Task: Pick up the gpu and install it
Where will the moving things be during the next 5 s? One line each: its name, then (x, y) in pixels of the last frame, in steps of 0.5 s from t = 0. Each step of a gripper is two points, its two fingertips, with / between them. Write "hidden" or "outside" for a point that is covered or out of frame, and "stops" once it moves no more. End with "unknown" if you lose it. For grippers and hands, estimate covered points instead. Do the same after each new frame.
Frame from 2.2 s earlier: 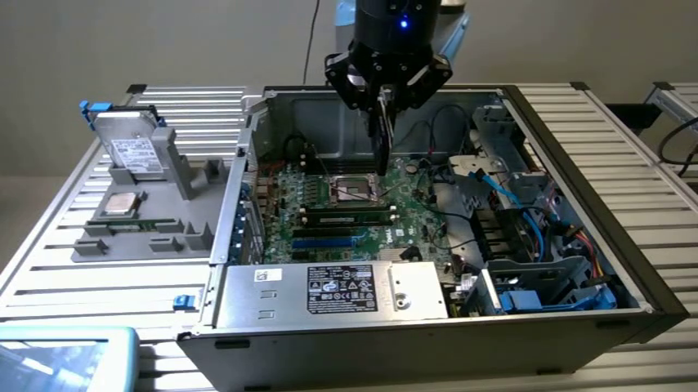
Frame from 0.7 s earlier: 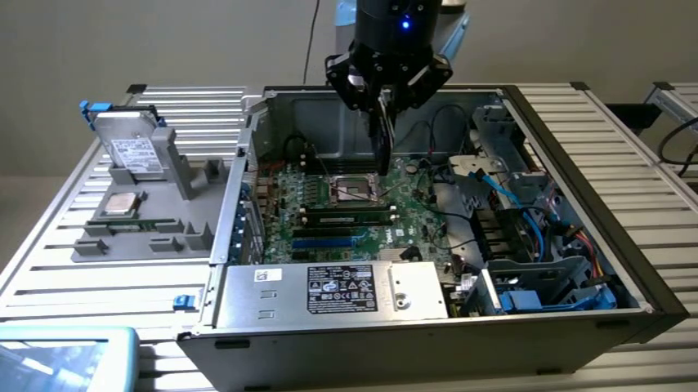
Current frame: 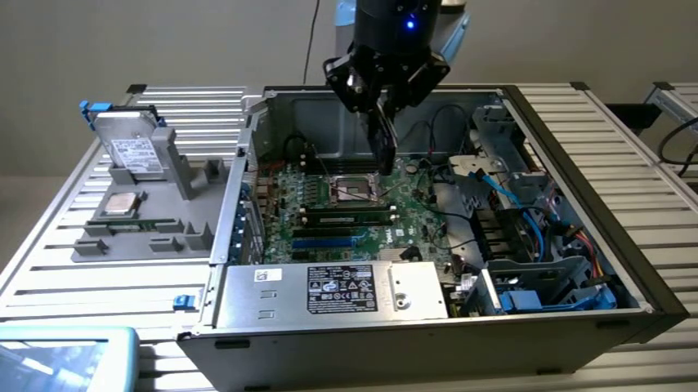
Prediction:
graphics card: (370, 119) (368, 119) (367, 119) (365, 119) (363, 120) (360, 120) (359, 121) (357, 122) (356, 123) stops
gripper: (382, 127)/(368, 129) (380, 127)/(366, 130) (378, 127)/(365, 130) (376, 127)/(364, 131) (375, 127)/(362, 132) (373, 128)/(361, 133) (371, 128)/(361, 134) (369, 129)/(360, 135) stops

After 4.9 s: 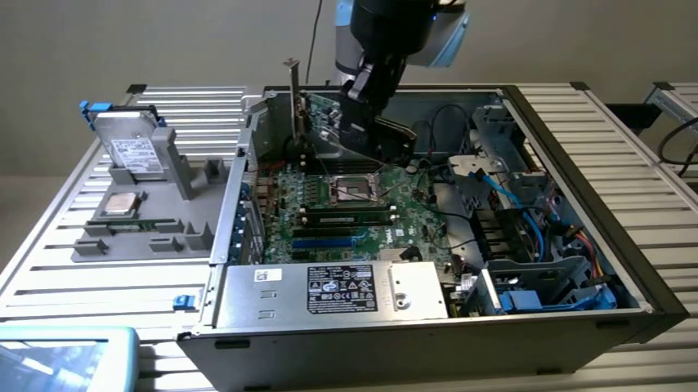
graphics card: (352, 125) (351, 127) (350, 128) (349, 131) (348, 133) (347, 135) (347, 137) (347, 139) (348, 142) (348, 147) (345, 152)
gripper: (365, 130)/(359, 139) (364, 131)/(359, 140) (363, 132)/(359, 141) (362, 133)/(359, 143) (361, 134)/(360, 144) (360, 136)/(360, 145) (360, 136)/(360, 146) (361, 137)/(362, 146) (361, 141)/(362, 150) (360, 145)/(362, 154) (358, 150)/(359, 159)

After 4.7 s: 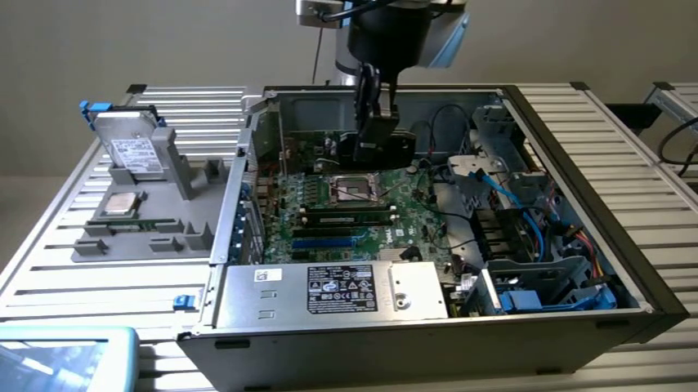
graphics card: (348, 149) (342, 154) (337, 158) (334, 162) (333, 168) (333, 172) (333, 176) (333, 180) (333, 185) (333, 189) (333, 195)
gripper: (360, 147)/(362, 156) (355, 152)/(357, 161) (349, 155)/(351, 164) (347, 159)/(348, 168) (347, 164)/(348, 173) (347, 167)/(348, 176) (346, 168)/(348, 177) (346, 172)/(348, 181) (346, 178)/(348, 187) (346, 187)/(348, 197) (346, 192)/(347, 201)

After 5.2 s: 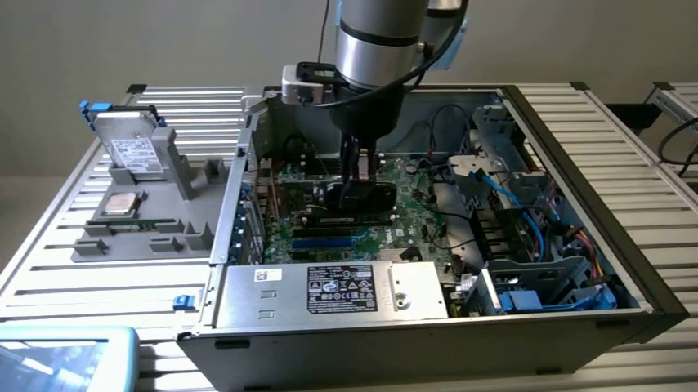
graphics card: (333, 197) (332, 201) (331, 206) (330, 209) (330, 211) (330, 215) (329, 218) (328, 219) stops
gripper: (346, 193)/(347, 203) (346, 197)/(347, 207) (343, 202)/(344, 212) (342, 205)/(343, 215) (343, 207)/(343, 217) (343, 211)/(343, 221) (342, 213)/(342, 223) stops

